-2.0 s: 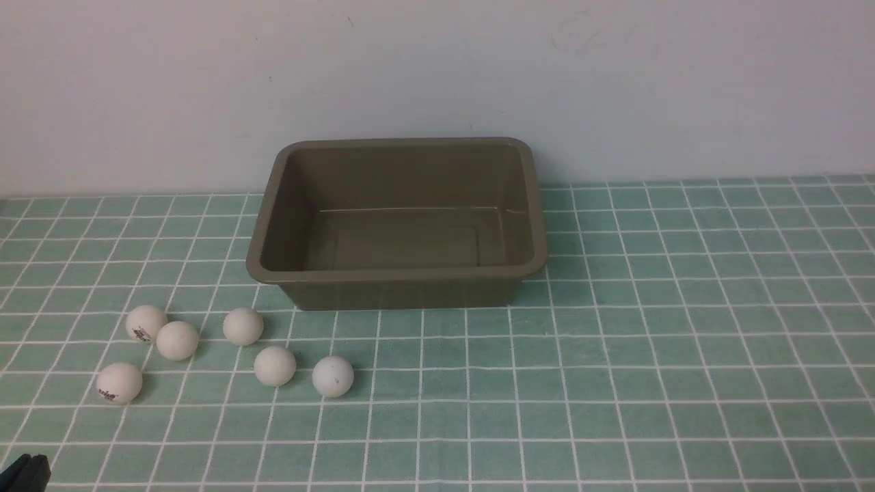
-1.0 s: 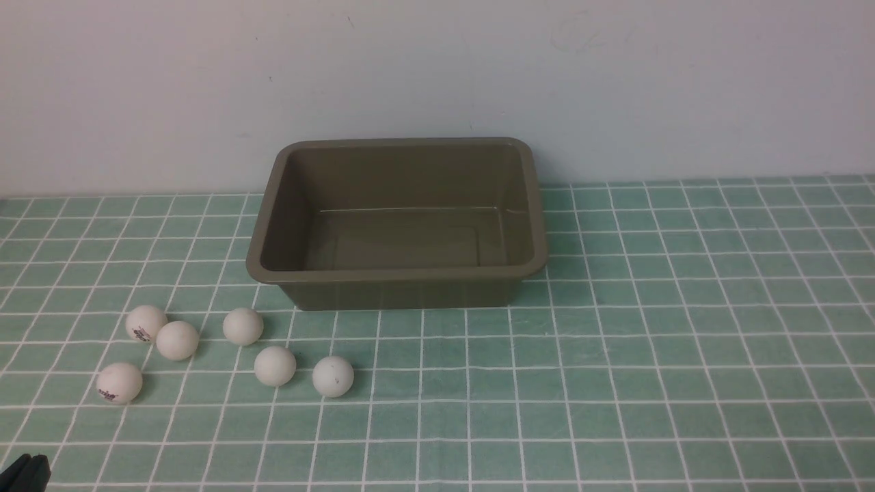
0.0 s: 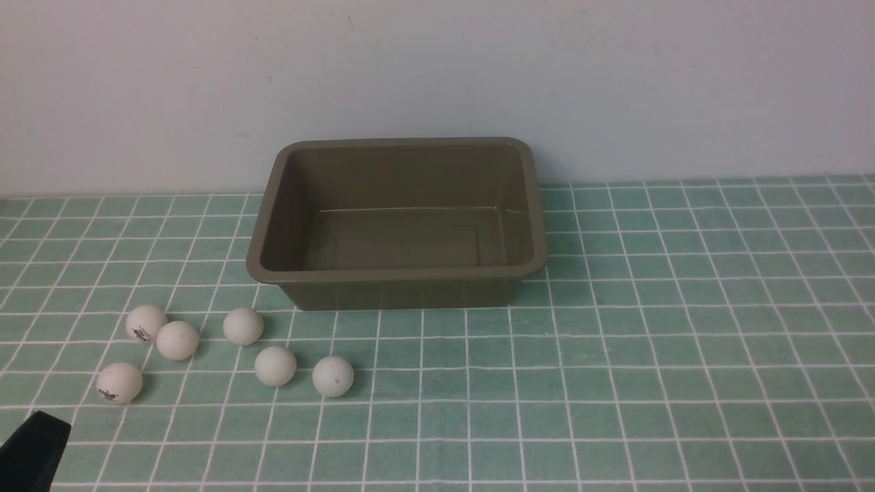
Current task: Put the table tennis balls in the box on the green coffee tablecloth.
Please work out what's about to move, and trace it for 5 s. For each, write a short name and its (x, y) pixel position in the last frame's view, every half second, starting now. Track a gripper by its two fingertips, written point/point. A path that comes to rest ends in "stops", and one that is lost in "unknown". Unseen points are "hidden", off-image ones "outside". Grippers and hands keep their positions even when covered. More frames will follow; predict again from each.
white table tennis ball: (119, 383) (119, 383) (119, 383) (119, 383) (119, 383) (119, 383) (119, 383) (119, 383) (118, 383) (117, 384) (150, 363)
robot's left gripper: (45, 424)/(45, 424) outside outside (120, 347)/(120, 347) outside outside/(45, 398) (15, 376)/(96, 372) (72, 339)/(138, 343) (78, 360)/(142, 364) (88, 384)/(149, 388) (81, 390)/(120, 393)

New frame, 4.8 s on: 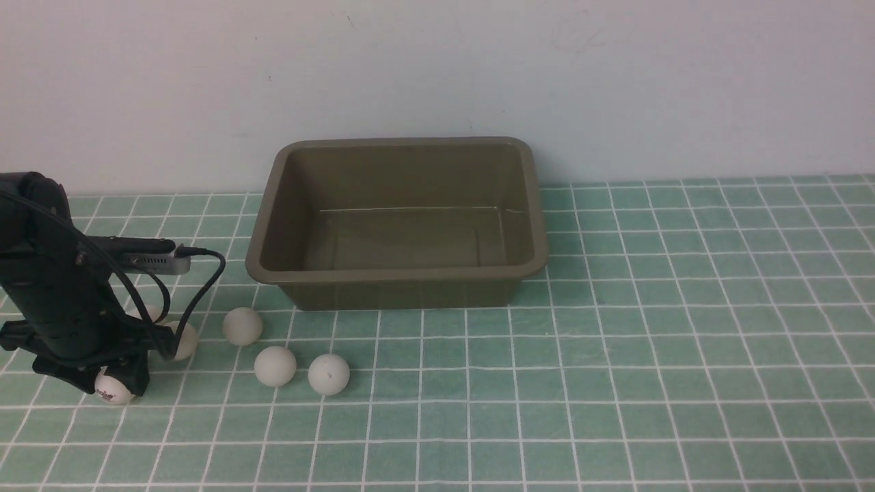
white table tennis ball: (116, 384) (200, 332) (284, 280) (351, 240) (351, 253) (356, 257) (364, 258) (378, 261) (392, 264) (402, 263) (403, 261)
white table tennis ball: (146, 324) (146, 324) (146, 324) (146, 324) (146, 324) (146, 324) (146, 324) (146, 324) (145, 324) (137, 295) (267, 233)
white table tennis ball: (178, 340) (178, 340) (178, 340) (178, 340) (178, 340) (178, 340) (178, 340) (178, 340) (172, 356) stops
robot's left gripper: (100, 386)/(138, 388) (93, 286)/(133, 285) (334, 217)/(363, 225) (324, 213)/(366, 232) (186, 165)/(237, 181) (82, 244)/(138, 244) (110, 296)/(162, 294) (120, 312)/(171, 310) (128, 320)/(173, 318) (131, 317)/(164, 316) (247, 180)/(279, 185)

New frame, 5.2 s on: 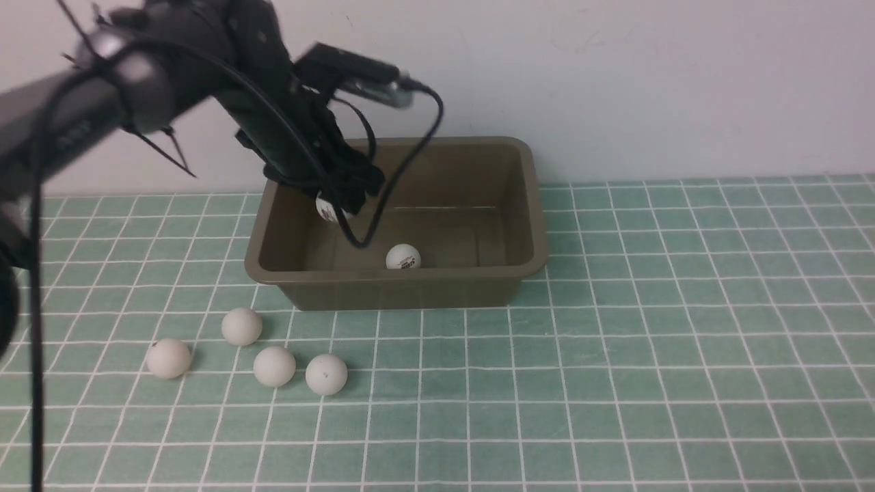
white table tennis ball: (403, 260) (403, 260) (414, 258) (420, 259) (424, 260) (424, 260) (424, 260) (424, 260) (424, 260) (442, 255) (486, 245)
white table tennis ball: (332, 205) (357, 265) (379, 260) (384, 261) (388, 262) (388, 262) (388, 262) (388, 262) (388, 262) (386, 260) (381, 255)
white table tennis ball: (168, 358) (165, 357) (167, 351) (164, 349) (162, 347) (160, 344) (159, 340) (157, 337) (218, 243) (323, 207) (319, 264)
robot's left gripper: (324, 190)/(353, 202) (282, 191)/(325, 219) (128, 223)/(186, 240) (131, 305)/(184, 324) (141, 331)/(191, 347) (139, 338)/(188, 347) (149, 345)/(181, 351) (141, 248)/(176, 253) (337, 217)/(367, 226) (278, 175)/(316, 193) (176, 216)/(221, 226)

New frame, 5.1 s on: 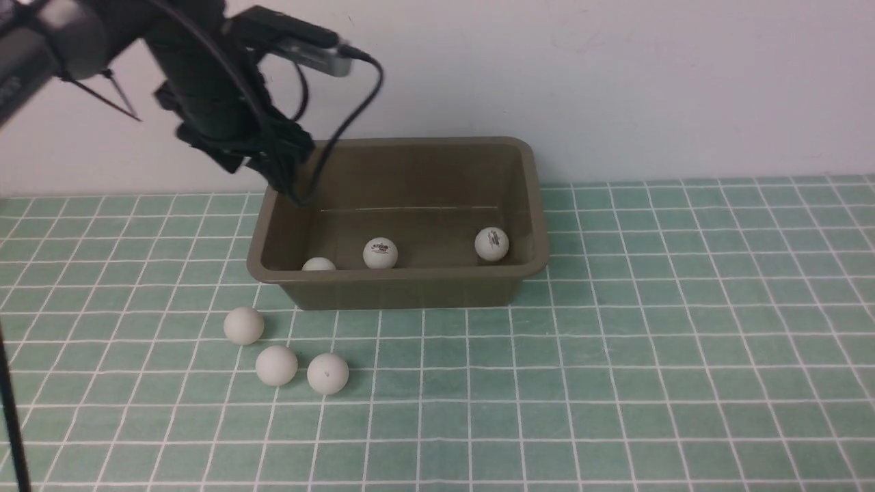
white table tennis ball: (492, 243) (492, 225) (492, 227) (490, 235) stops
white table tennis ball: (380, 254) (381, 257) (389, 261) (392, 262) (392, 262) (391, 262) (391, 262) (391, 262) (400, 261) (427, 257) (454, 253)
white table tennis ball: (319, 272) (324, 259) (326, 247) (326, 246) (325, 256) stops
white table tennis ball: (243, 325) (243, 325) (243, 325) (243, 325) (242, 326) (239, 327) (215, 318) (223, 261) (346, 192) (374, 221) (402, 250)
robot's left gripper: (171, 227)/(216, 237) (191, 310)/(231, 321) (210, 303)/(247, 317) (224, 308)/(260, 321) (230, 300)/(265, 313) (236, 318)/(270, 331) (235, 323)/(262, 332) (198, 215)/(231, 224) (352, 207)/(379, 223) (328, 210)/(368, 232) (286, 192)/(325, 211)

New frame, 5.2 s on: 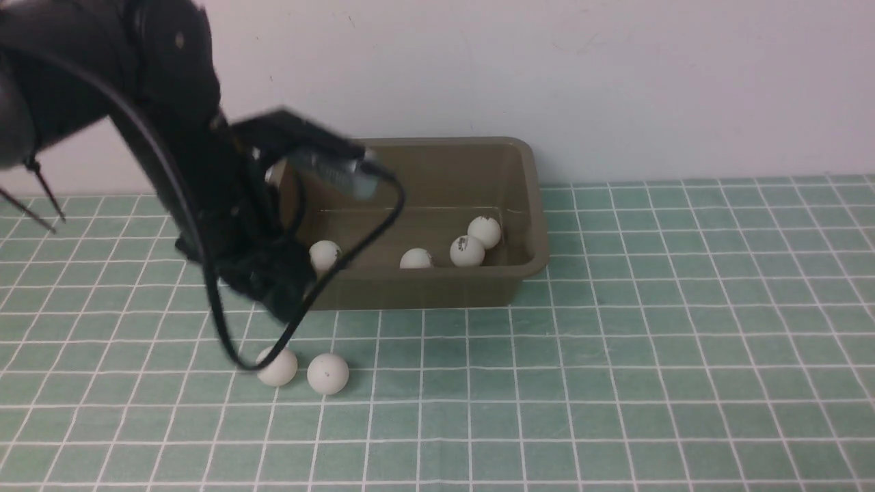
white table tennis ball: (466, 251) (454, 244) (443, 236) (443, 242) (450, 245) stops
white table tennis ball: (325, 257) (320, 263) (320, 268) (320, 264) hidden (327, 250) (326, 254) (325, 246) (324, 236) (322, 236) (320, 244)
white table tennis ball: (416, 264) (423, 262) (425, 261) (412, 265) (398, 261) (391, 258) (391, 261) (409, 266) (431, 272) hidden hidden
white table tennis ball: (275, 366) (275, 366) (275, 366) (275, 366) (268, 366) (258, 361) hidden hidden (398, 236) (397, 224) (394, 207)
robot's left gripper: (259, 269)/(294, 291) (249, 326)/(277, 353) (250, 328)/(288, 342) (260, 352)/(296, 366) (251, 359)/(287, 373) (246, 366)/(277, 380) (209, 288)/(245, 303) (309, 207)/(337, 222) (309, 196)/(348, 216) (282, 281)/(319, 292) (305, 352)/(338, 365)

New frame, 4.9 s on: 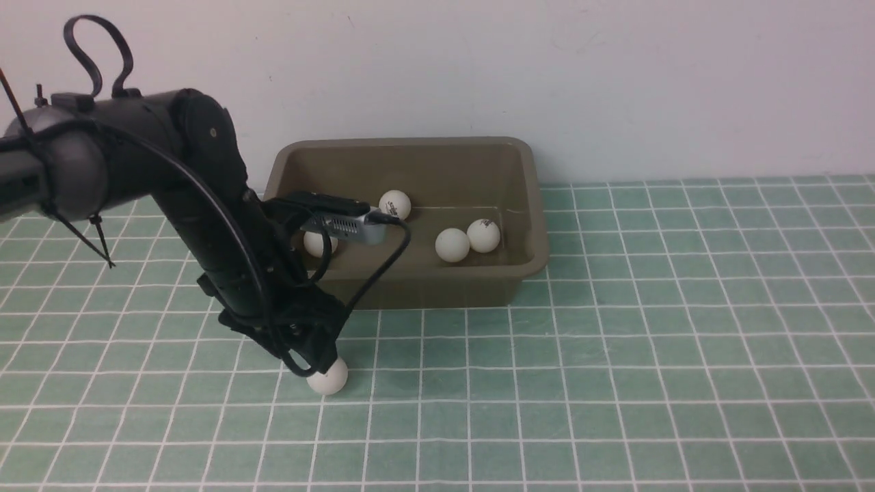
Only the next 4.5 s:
white table tennis ball: (395, 206) (387, 208) (377, 210) (375, 211) (379, 212) (383, 213) stops
white table tennis ball: (328, 374) (328, 374) (328, 374) hidden hidden hidden (379, 249) (381, 253) (383, 257) (384, 260)
robot's left gripper: (289, 353)/(323, 366) (322, 354)/(350, 370) (310, 351)/(335, 372) (317, 371)/(341, 392) (320, 381)/(339, 398) (366, 162)/(389, 180) (364, 206)/(392, 230) (360, 154)/(367, 159) (394, 91)/(394, 91) (391, 47)/(391, 47)

